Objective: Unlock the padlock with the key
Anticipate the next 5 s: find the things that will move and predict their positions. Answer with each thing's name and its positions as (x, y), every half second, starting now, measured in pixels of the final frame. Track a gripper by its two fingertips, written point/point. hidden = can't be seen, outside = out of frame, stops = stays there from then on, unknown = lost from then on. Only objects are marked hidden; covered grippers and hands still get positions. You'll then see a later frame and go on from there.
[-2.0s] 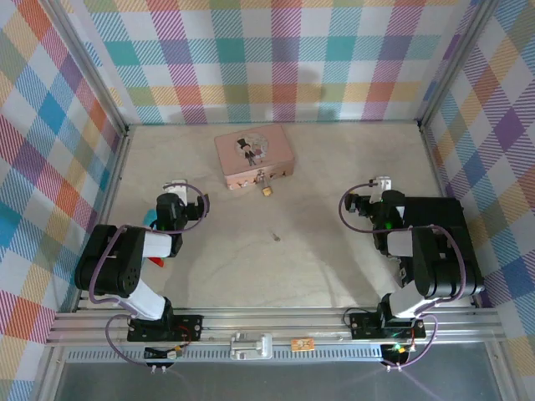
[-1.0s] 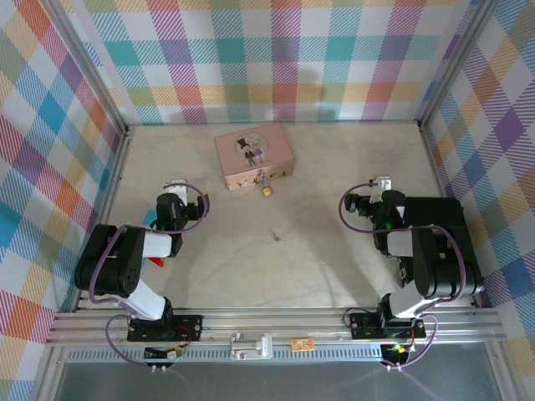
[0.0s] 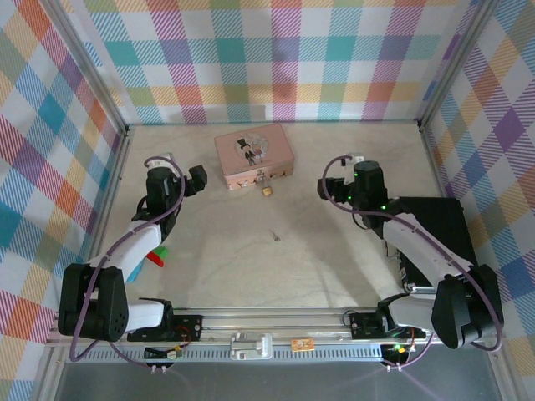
small silver key: (275, 236) hidden hidden hidden hidden (278, 201) stops
robot's left gripper: (172, 178)/(199, 169) (202, 207)/(223, 193) (199, 206)/(220, 192) (201, 207)/(221, 192) (221, 207)/(238, 192) (257, 209)/(265, 187) (275, 207)/(275, 183) (283, 203)/(282, 179) (283, 202)/(283, 180) (278, 206)/(278, 189) (278, 205)/(277, 190)
robot's right gripper: (322, 182)/(346, 180) (273, 234)/(286, 230) (274, 239)/(284, 237) (277, 235)/(278, 235) (286, 226)/(286, 226) (284, 204)/(284, 204) (279, 200)/(279, 200) stops

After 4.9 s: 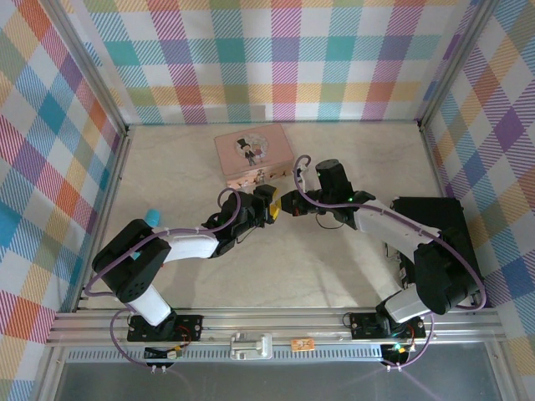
small silver key: (279, 201) (279, 202) (279, 203) (280, 203) (286, 195) (284, 190) (285, 192) (286, 194) (287, 194) (288, 188) (288, 184)
robot's left gripper: (278, 204)/(277, 190) (279, 205)/(278, 189) (278, 203)/(277, 194) (279, 198)/(279, 197) (282, 189)/(282, 189) (284, 168)/(285, 168) (286, 167)/(286, 167) (285, 174)/(287, 172) (247, 173)/(255, 163) (259, 182)/(268, 173) (276, 181)/(283, 174)
robot's right gripper: (279, 204)/(279, 204) (278, 204)/(278, 204) (279, 206)/(279, 206) (280, 205)/(280, 205) (288, 194)/(295, 192) (285, 191)/(289, 190) (283, 185)/(285, 184) (282, 188)/(282, 188) (290, 197)/(290, 197) (296, 191)/(296, 191) (291, 188)/(291, 188)

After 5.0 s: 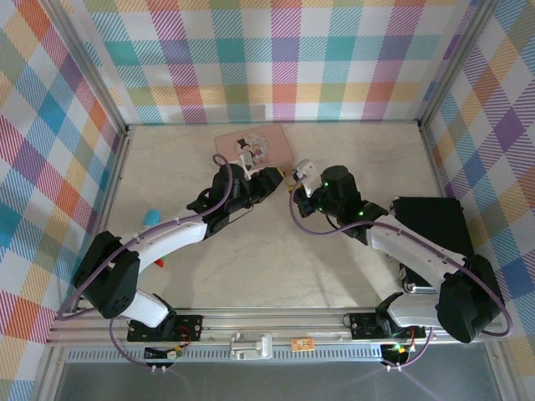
small silver key: (288, 184) (290, 182) (290, 182) (291, 177) (292, 174) (291, 173) (291, 173) (290, 172) (289, 172) (297, 184) (314, 197)
robot's left gripper: (276, 181)/(283, 174) (283, 179)/(289, 173) (288, 179)/(290, 176) (290, 175)/(291, 175) (289, 161)/(290, 161) (291, 159)/(291, 159) (291, 159)/(291, 159) (291, 159)/(291, 159) (282, 161)/(290, 160) (247, 169)/(265, 162) (252, 191)/(272, 184)
robot's right gripper: (291, 188)/(291, 188) (290, 189)/(290, 189) (290, 187)/(290, 187) (292, 187)/(294, 186) (308, 167)/(315, 165) (300, 169)/(301, 169) (294, 173)/(294, 172) (290, 172)/(290, 172) (289, 174)/(289, 174) (299, 186)/(299, 186) (316, 199)/(316, 199)

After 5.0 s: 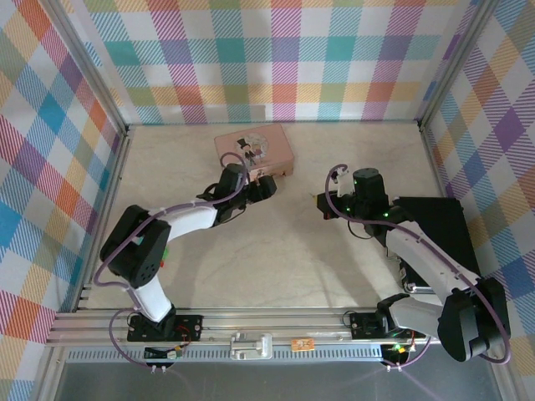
small silver key: (314, 197) (313, 199) (313, 200) (313, 199) (305, 200) (295, 200) (287, 194) (284, 188) (284, 190) (284, 190) (282, 186)
pink tin box: (254, 155) (254, 155) (254, 155) (254, 155) (257, 151) (262, 146) (267, 145) stops
robot's left gripper: (253, 191)/(272, 184) (258, 190)/(275, 183) (261, 185)/(275, 180) (269, 183)/(273, 182) (271, 184)/(272, 183) (274, 175)/(274, 174) stops
robot's right gripper: (316, 199)/(316, 199) (316, 203)/(316, 203) (315, 202)/(315, 202) (315, 202)/(315, 202) (308, 200)/(308, 200) (298, 206)/(298, 206) (291, 194)/(291, 194) (288, 191)/(288, 191) (286, 190)/(286, 190) (287, 194)/(287, 194) (286, 189)/(286, 189)

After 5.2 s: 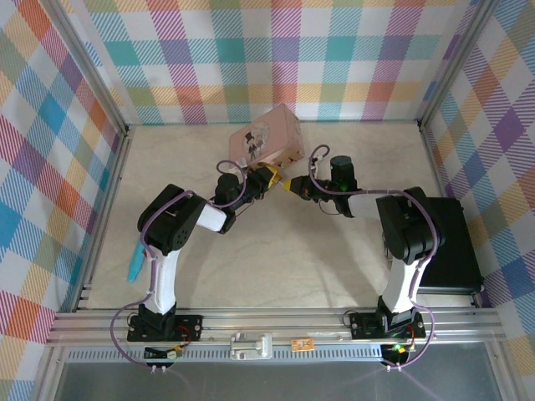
brass padlock: (277, 176) (277, 175) (277, 176) (280, 179) (282, 181) (284, 183) (285, 184) (284, 183) (283, 186) (286, 184) (286, 182)
pink tin box: (267, 143) (268, 141) (268, 142) (270, 148) (274, 154) (278, 158) (278, 158) (278, 158) (278, 160) (282, 162) (283, 161)
robot's left gripper: (277, 172)/(277, 171) (279, 172)/(279, 170) (277, 170)/(277, 169) (279, 177)/(280, 176) (280, 177)/(281, 175) (284, 178)/(285, 177) (285, 179)/(285, 177) (284, 179)/(284, 178) (283, 183)/(283, 181) (287, 179)/(287, 179) (287, 177)/(287, 176)
robot's right gripper: (285, 186)/(285, 186) (283, 182)/(283, 182) (283, 179)/(283, 179) (292, 185)/(296, 191) (291, 195)/(296, 201) (287, 192)/(290, 195) (290, 190)/(291, 192) stops

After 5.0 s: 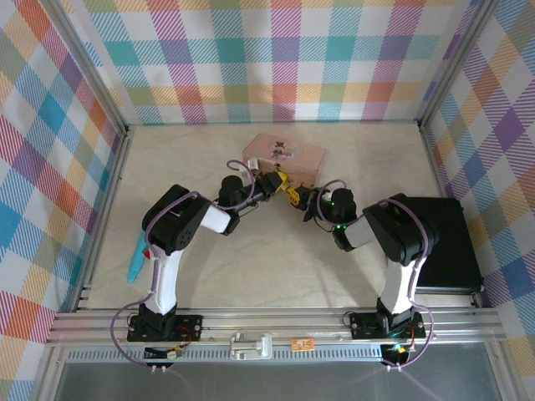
small silver key: (289, 187) (289, 186) (290, 187) (286, 199) (284, 209) (284, 209) hidden hidden hidden hidden hidden
brass padlock: (286, 182) (284, 181) (286, 182) (282, 193) (279, 202) (279, 201) hidden hidden hidden hidden (287, 190)
robot's left gripper: (287, 177)/(287, 176) (286, 174)/(286, 173) (285, 174)/(285, 173) (279, 188)/(279, 186) (276, 201)/(282, 187) (247, 202)/(258, 184) (231, 192)/(244, 174) (236, 197)/(246, 179) (238, 192)/(246, 174) (252, 177)/(257, 165) (275, 195)/(279, 186)
robot's right gripper: (288, 191)/(288, 191) (287, 188)/(287, 188) (288, 187)/(287, 196) (307, 191)/(314, 199) (303, 198)/(316, 202) (280, 210)/(294, 207) (273, 213)/(286, 206) (276, 208)/(283, 204) (291, 202)/(293, 202) (288, 194)/(290, 193) (287, 200)/(288, 199)

